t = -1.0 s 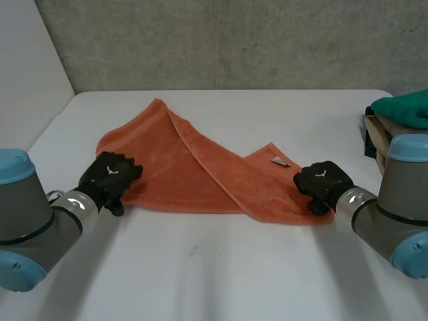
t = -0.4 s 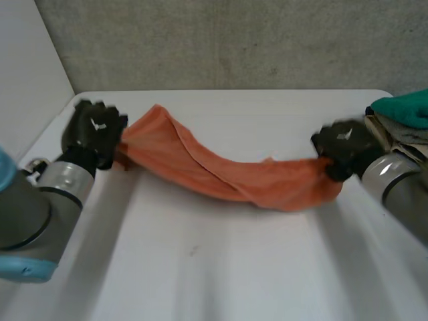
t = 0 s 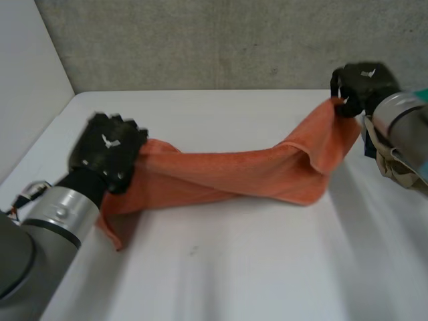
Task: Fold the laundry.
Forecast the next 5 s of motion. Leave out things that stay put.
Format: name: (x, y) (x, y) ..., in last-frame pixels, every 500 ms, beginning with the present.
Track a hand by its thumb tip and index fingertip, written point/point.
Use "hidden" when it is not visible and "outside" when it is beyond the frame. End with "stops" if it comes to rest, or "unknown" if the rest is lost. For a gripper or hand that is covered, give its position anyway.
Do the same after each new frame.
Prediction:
orange towel: (227, 174) (217, 189) (217, 189) (217, 182) (213, 156) (192, 57) (189, 117) (189, 158) (186, 165) (186, 165) (201, 168)
left robot hand: (131, 175)/(144, 142) (147, 194)/(165, 159) (146, 193)/(161, 157) (135, 177)/(149, 145) (127, 164)/(139, 135) outside (122, 185)/(129, 156) (106, 195)/(109, 159) (94, 212)/(102, 178) (100, 207)/(106, 191) (69, 165)/(76, 146)
right robot hand: (339, 110)/(335, 94) (336, 166)/(318, 119) (306, 223)/(288, 190) (333, 182)/(317, 157) (355, 150)/(340, 130) outside (307, 175)/(296, 153) (317, 174)/(306, 153) (321, 175)/(311, 154) (322, 175)/(312, 154) (355, 181)/(338, 162)

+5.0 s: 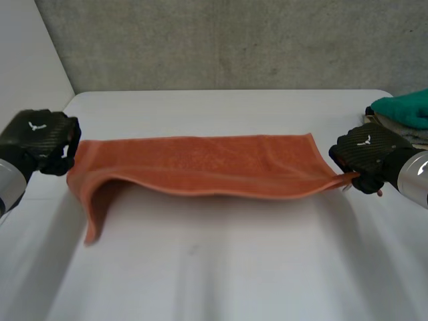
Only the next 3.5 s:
orange towel: (201, 168) (199, 187) (202, 183) (204, 145) (199, 68) (201, 30) (203, 153) (207, 175)
left robot hand: (69, 165)/(76, 146) (91, 209)/(101, 176) (85, 229)/(94, 191) (71, 209)/(78, 185) outside (36, 62)/(38, 33) (72, 190)/(82, 165) (55, 226)/(70, 201)
right robot hand: (355, 181)/(338, 162) (325, 179)/(313, 159) (330, 177)/(318, 156) (336, 177)/(324, 156) outside (360, 29)/(356, 9) (331, 174)/(318, 153) (362, 201)/(344, 182)

